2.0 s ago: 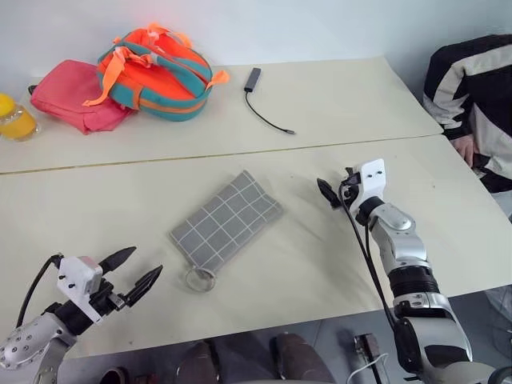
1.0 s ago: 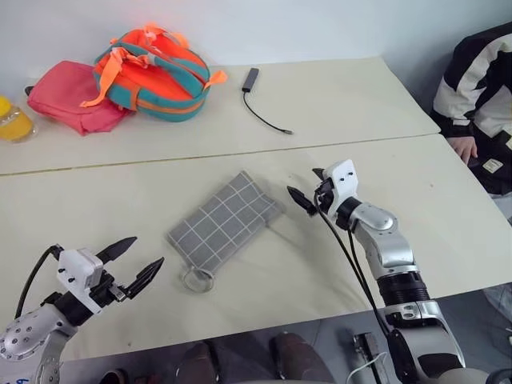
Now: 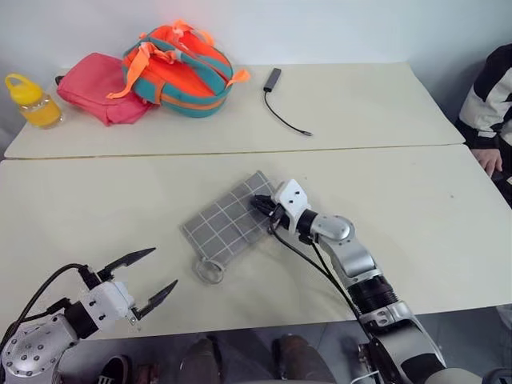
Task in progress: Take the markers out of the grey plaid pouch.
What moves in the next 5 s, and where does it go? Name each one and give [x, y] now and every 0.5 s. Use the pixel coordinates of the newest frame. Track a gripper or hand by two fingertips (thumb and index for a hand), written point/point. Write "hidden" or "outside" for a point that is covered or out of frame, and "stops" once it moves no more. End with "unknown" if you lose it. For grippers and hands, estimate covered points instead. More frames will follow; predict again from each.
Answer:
grey plaid pouch: [237, 218] [235, 218] [234, 216] [233, 214] [236, 208] [242, 198] [248, 189] [240, 194] [231, 201] [221, 208] [225, 204]
left gripper: [156, 248]/[178, 280] [181, 222]/[195, 252] [192, 225]/[198, 243] [203, 227]/[200, 233] [210, 222]/[205, 226] [217, 212]/[213, 217] [224, 203]/[220, 209] [213, 209]/[209, 216] [199, 217]/[195, 224] [186, 224]/[181, 233] [189, 219]/[185, 229]
right gripper: [250, 201]/[254, 195] [262, 197]/[265, 194] [262, 198]/[266, 195] [263, 199]/[266, 196] [253, 208]/[257, 204] [238, 222]/[245, 217] [224, 235]/[233, 230] [244, 226]/[248, 223] [265, 217]/[268, 214] [286, 208]/[289, 205] [288, 199]/[294, 191]
human hand: [501, 170]/[489, 178] [498, 169]/[486, 176] [499, 170]/[488, 177] [501, 170]/[489, 177] [504, 172]/[493, 180] [507, 176]/[498, 184] [510, 179]/[503, 187] [506, 174]/[497, 182] [500, 168]/[490, 176] [494, 162]/[483, 170] [496, 163]/[484, 171]

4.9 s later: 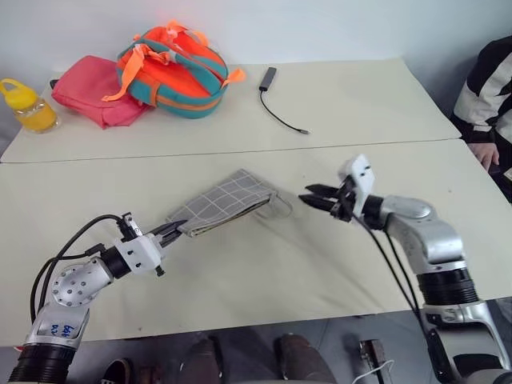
grey plaid pouch: [223, 205] [230, 200] [239, 207] [247, 210] [266, 201] [272, 209] [271, 214] [270, 217] [269, 217] [271, 217] [264, 202]
left gripper: [188, 220]/[183, 230] [195, 214]/[191, 224] [207, 218]/[202, 230] [215, 218]/[210, 229] [225, 214]/[227, 220] [244, 224]/[246, 228] [247, 231]/[249, 234] [246, 236]/[249, 239] [245, 238]/[247, 241] [243, 237]/[246, 240] [231, 219]/[235, 223]
right gripper: [298, 196]/[305, 187] [247, 211]/[249, 208] [242, 219]/[245, 214] [242, 215]/[245, 210] [248, 208]/[249, 203] [260, 216]/[259, 211] [261, 222]/[259, 217] [258, 228]/[256, 222] [259, 230]/[251, 218] [262, 232]/[253, 217] [258, 213]/[252, 202]
human hand: [498, 164]/[486, 171] [490, 161]/[479, 168] [490, 161]/[479, 168] [490, 161]/[479, 169] [489, 161]/[478, 169] [488, 161]/[477, 169] [488, 161]/[477, 169] [488, 161]/[477, 169] [479, 159]/[468, 166] stops

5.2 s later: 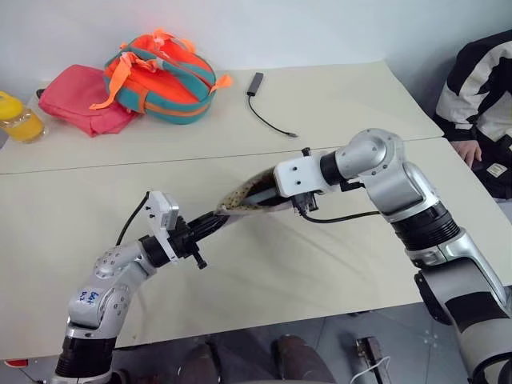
grey plaid pouch: [260, 194] [243, 186] [240, 185] [250, 180] [257, 190] [258, 194] [260, 200] [254, 196] [255, 198] [237, 180] [232, 172]
green highlighter marker: [271, 193] [266, 175] [271, 160] [265, 171] [260, 192] [264, 198] [267, 201] [262, 198] [257, 176] [287, 163] [325, 174]
red-capped marker: hidden [254, 180] [260, 164] [259, 170] hidden hidden hidden hidden hidden hidden hidden
left gripper: [226, 210]/[230, 215] [208, 201]/[213, 203] [208, 204]/[212, 206] [221, 204]/[225, 207] [228, 211]/[233, 214] [225, 214]/[229, 218] [224, 218]/[228, 223] [221, 211]/[226, 214] [219, 210]/[224, 213] [202, 196]/[207, 199] [197, 195]/[202, 197]
right gripper: [255, 203]/[251, 194] [250, 185]/[249, 172] [274, 170]/[273, 155] [256, 182]/[253, 172] [249, 201]/[246, 190] [248, 207]/[244, 195] [246, 210]/[242, 198] [247, 207]/[242, 197] [256, 181]/[252, 170] [288, 169]/[288, 158] [323, 177]/[325, 164]

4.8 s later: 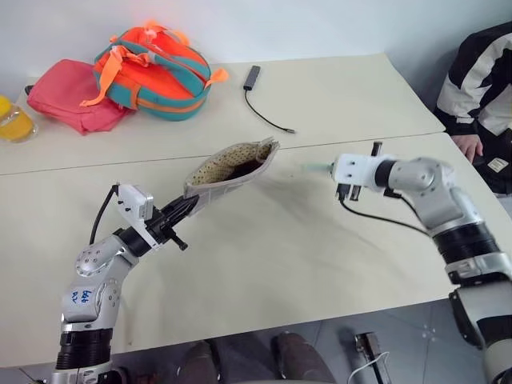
grey plaid pouch: [230, 172] [235, 173] [248, 184] [260, 194] [262, 216] [262, 214] [264, 214] [245, 198] [216, 173] [209, 162] [188, 166]
green highlighter marker: [329, 168] [320, 184] [321, 184] [322, 183] hidden [320, 183] [313, 182] [317, 184] [320, 183] [319, 181] [318, 180]
red-capped marker: hidden hidden hidden hidden hidden hidden hidden [262, 172] [248, 142] [240, 125] [263, 163]
left gripper: [195, 194]/[200, 197] [200, 195]/[205, 198] [215, 204]/[220, 207] [230, 214]/[235, 217] [231, 230]/[236, 232] [230, 230]/[235, 232] [230, 231]/[234, 234] [211, 215]/[216, 217] [179, 186]/[183, 188] [167, 171]/[172, 174] [154, 177]/[156, 184]
right gripper: [329, 174]/[327, 166] [314, 182]/[321, 159] [282, 191]/[284, 177] [250, 199]/[248, 194] [250, 220]/[247, 214] [252, 224]/[246, 213] [249, 226]/[244, 217] [251, 192]/[249, 183] [239, 147]/[241, 133] [230, 130]/[236, 114] [252, 167]/[255, 157]
human hand: [482, 154]/[470, 162] [482, 156]/[470, 163] [481, 156]/[470, 163] [481, 155]/[470, 163] [481, 158]/[470, 165] [479, 157]/[468, 164] [470, 155]/[460, 162] [477, 157]/[466, 165] [482, 157]/[470, 165] stops

